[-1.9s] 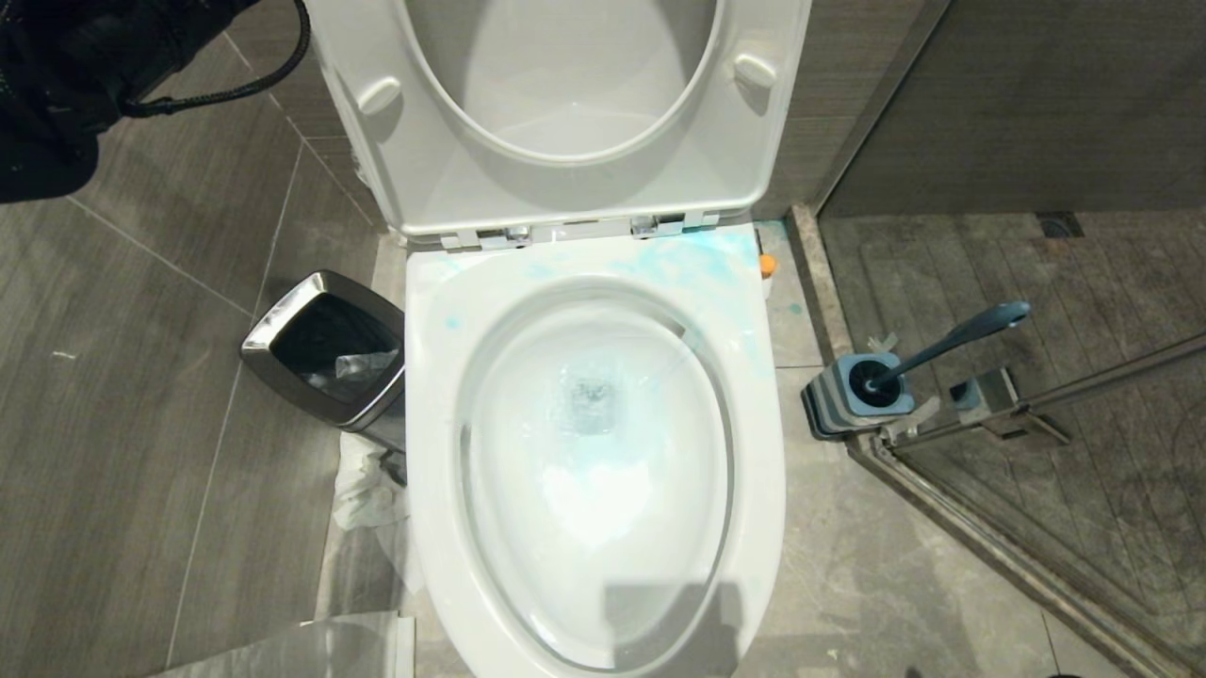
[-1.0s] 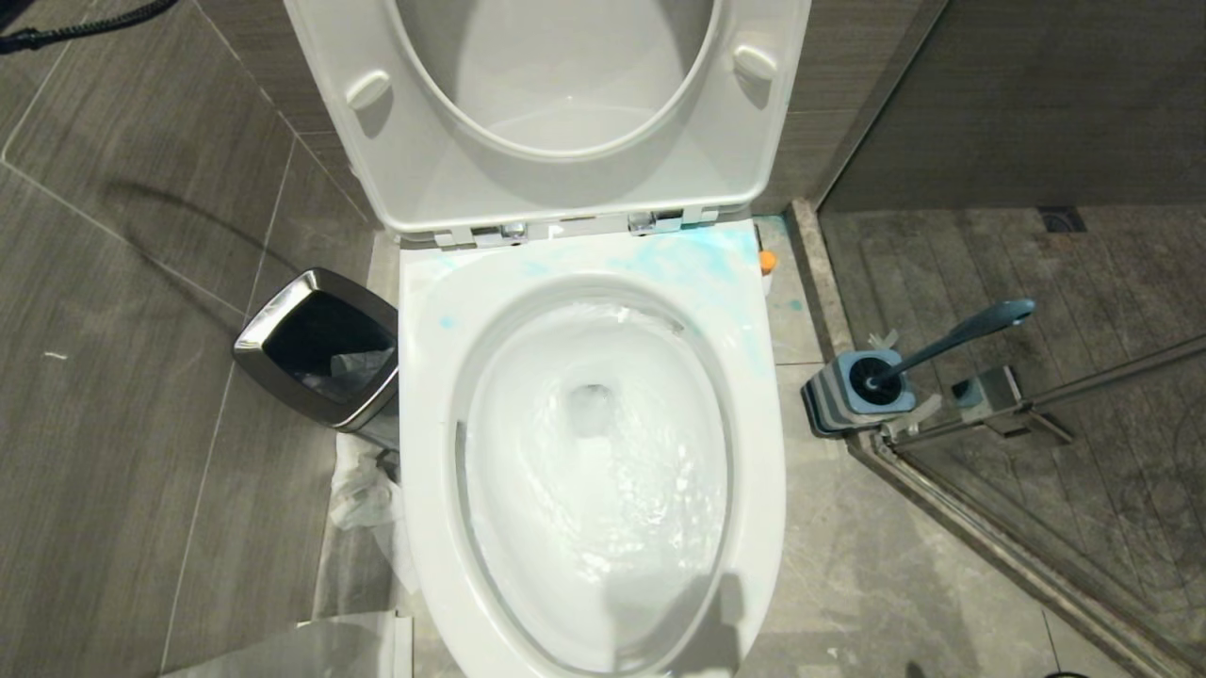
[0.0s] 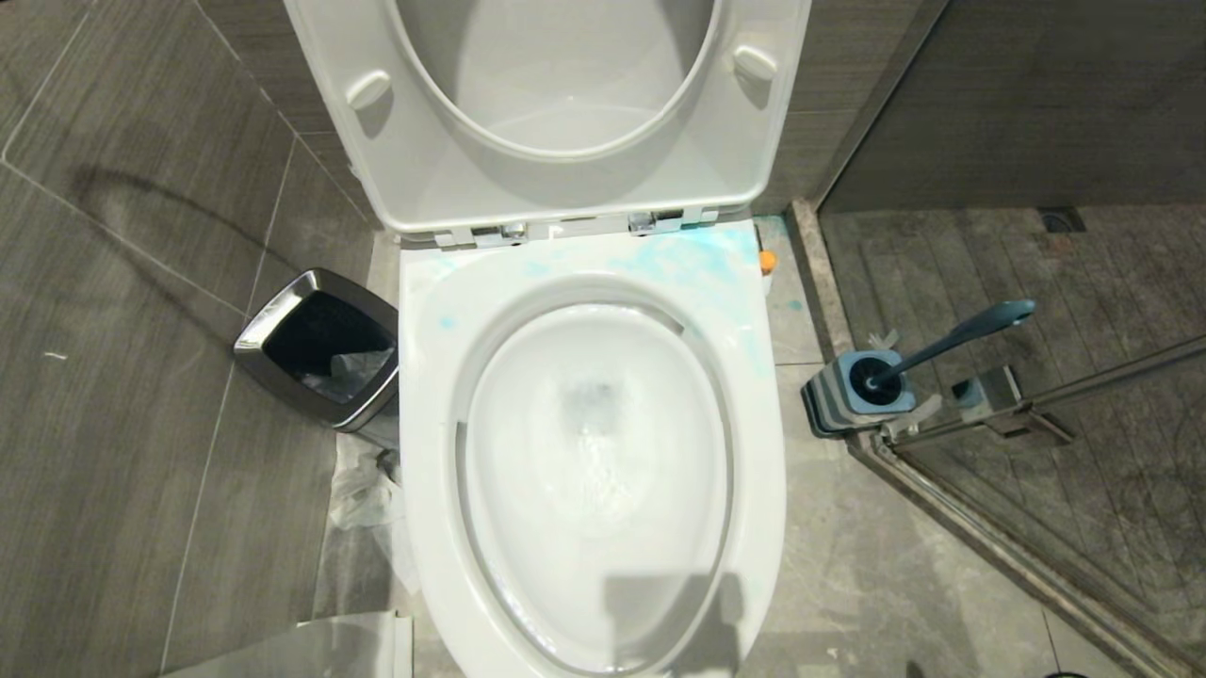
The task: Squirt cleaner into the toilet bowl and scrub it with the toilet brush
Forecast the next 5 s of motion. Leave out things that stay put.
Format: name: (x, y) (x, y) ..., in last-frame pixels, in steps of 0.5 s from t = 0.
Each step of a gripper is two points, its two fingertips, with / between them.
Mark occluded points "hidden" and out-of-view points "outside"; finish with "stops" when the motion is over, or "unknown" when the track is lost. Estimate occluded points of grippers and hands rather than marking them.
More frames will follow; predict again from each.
white toilet lid: (556, 77) (556, 77) (556, 77) (556, 77) (557, 79) (561, 73) (566, 76) (579, 150) (592, 256) (589, 256) (592, 281)
white toilet seat: (556, 85) (556, 85) (556, 85) (556, 85) (557, 86) (561, 85) (566, 97) (579, 204) (594, 351) (594, 339) (596, 359)
left gripper: outside outside outside outside outside (332, 23)/(328, 38) (282, 106)/(278, 121) (248, 189)/(243, 203) (250, 232)/(244, 245) (262, 232)/(257, 244) (302, 237)/(296, 248)

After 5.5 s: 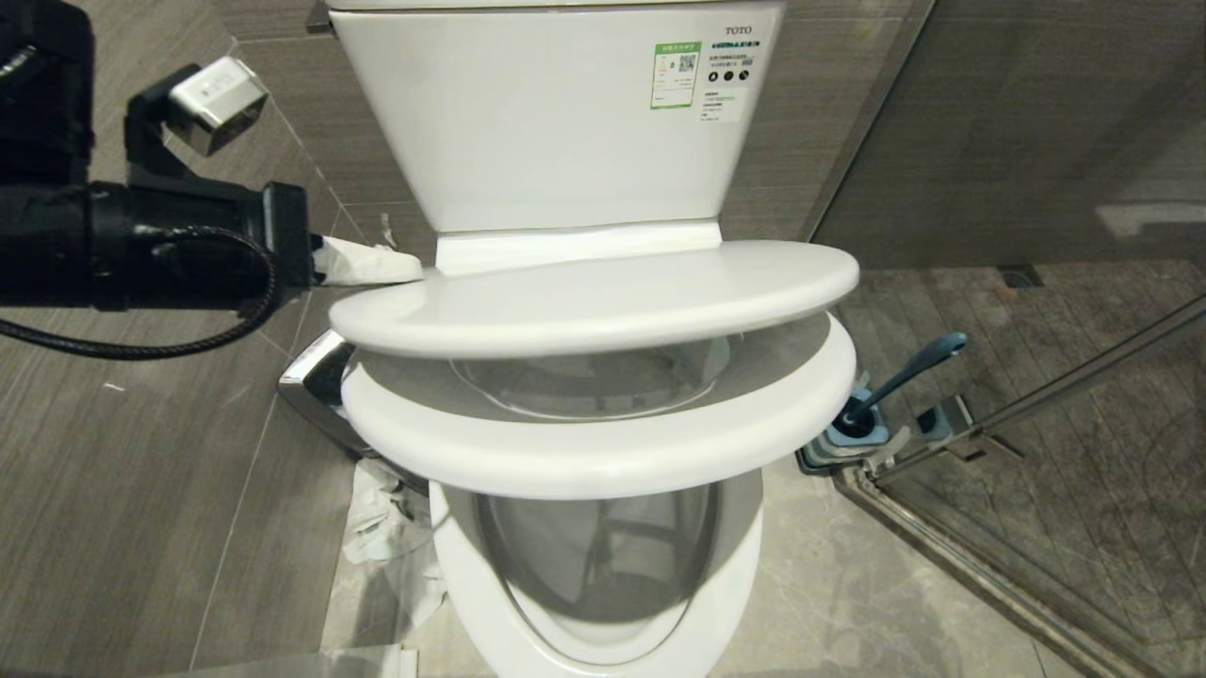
white toilet lid: (596, 298) (604, 424) (606, 467) stops
white toilet seat: (597, 384) (603, 454) (604, 483) stops
left gripper: (422, 266)/(416, 275) (479, 364)/(473, 371) (486, 451)/(480, 459) (487, 512)/(481, 520) (499, 541)/(494, 550) (512, 570)/(506, 580) (514, 571)/(509, 580) (502, 532)/(496, 543) (354, 313)/(349, 326) outside outside

